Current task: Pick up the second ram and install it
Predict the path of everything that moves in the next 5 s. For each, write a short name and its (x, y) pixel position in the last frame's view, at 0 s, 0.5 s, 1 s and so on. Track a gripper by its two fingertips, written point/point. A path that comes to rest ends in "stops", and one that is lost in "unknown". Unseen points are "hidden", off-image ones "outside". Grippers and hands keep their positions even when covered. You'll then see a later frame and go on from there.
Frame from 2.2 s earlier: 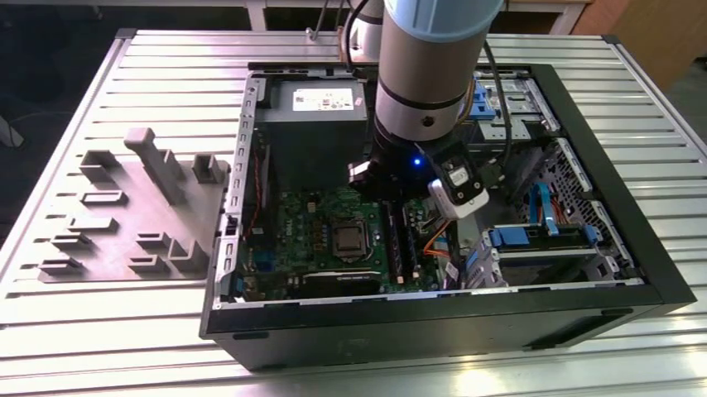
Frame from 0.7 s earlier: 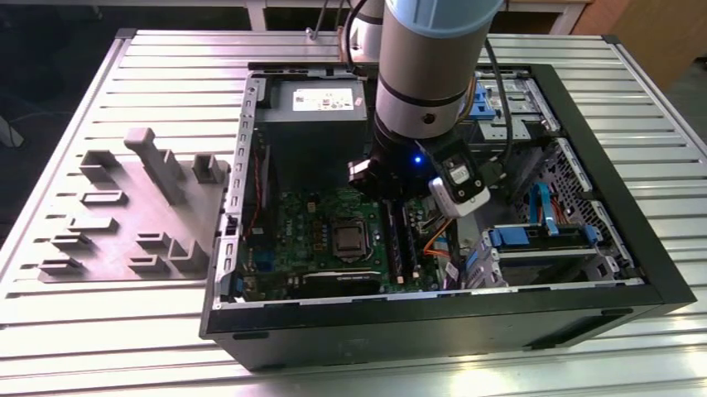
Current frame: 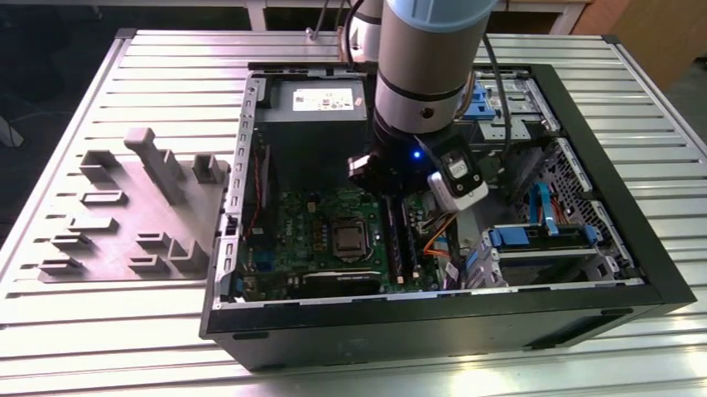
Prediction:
gripper: (395, 215)/(395, 215) (394, 208)/(394, 208) (393, 204)/(393, 204) (392, 200)/(392, 200) (392, 197)/(392, 197) (391, 199)/(391, 199) (391, 200)/(391, 200) stops

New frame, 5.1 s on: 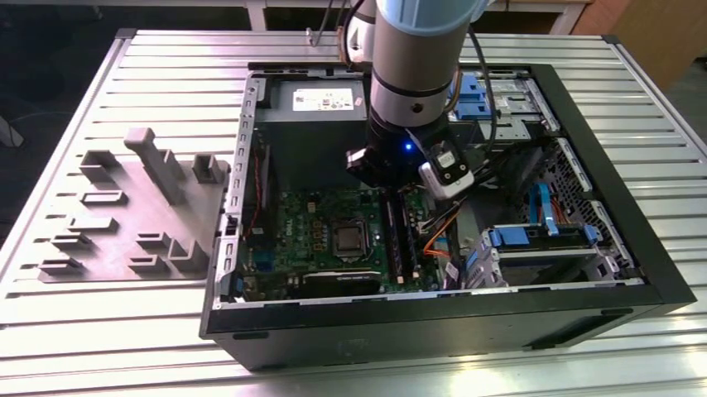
gripper: (390, 205)/(390, 205) (390, 206)/(390, 206) (390, 206)/(390, 206) (390, 206)/(390, 206) (391, 200)/(391, 200) (392, 198)/(391, 198) (393, 205)/(392, 205) (394, 215)/(394, 215) (395, 222)/(395, 222) (397, 231)/(397, 231) (398, 238)/(398, 238)

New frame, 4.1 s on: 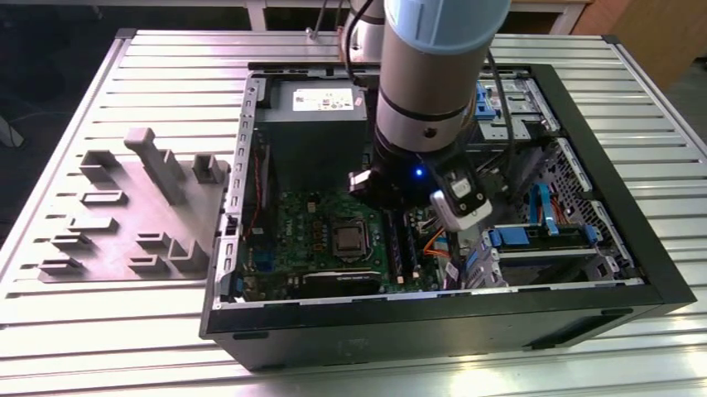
gripper: (396, 224)/(396, 224) (397, 233)/(397, 233) (398, 239)/(398, 239) (399, 244)/(399, 244) (400, 249)/(399, 249) (400, 253)/(400, 253) (400, 255)/(400, 255) stops

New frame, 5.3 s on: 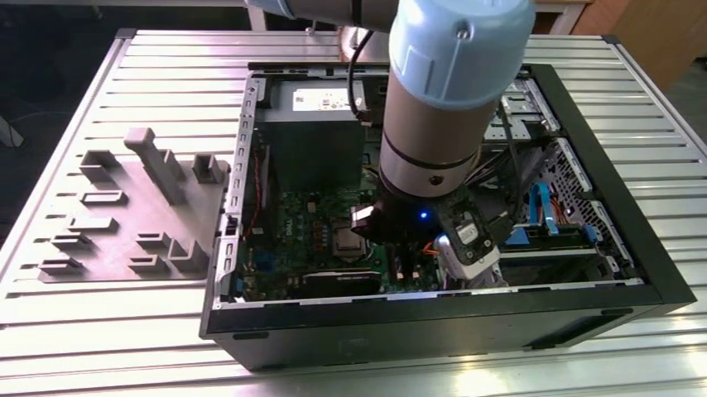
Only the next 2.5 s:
gripper: (400, 258)/(399, 258) (401, 253)/(401, 253) (400, 248)/(400, 248) (398, 235)/(398, 235) (397, 230)/(397, 230) (398, 228)/(398, 228)

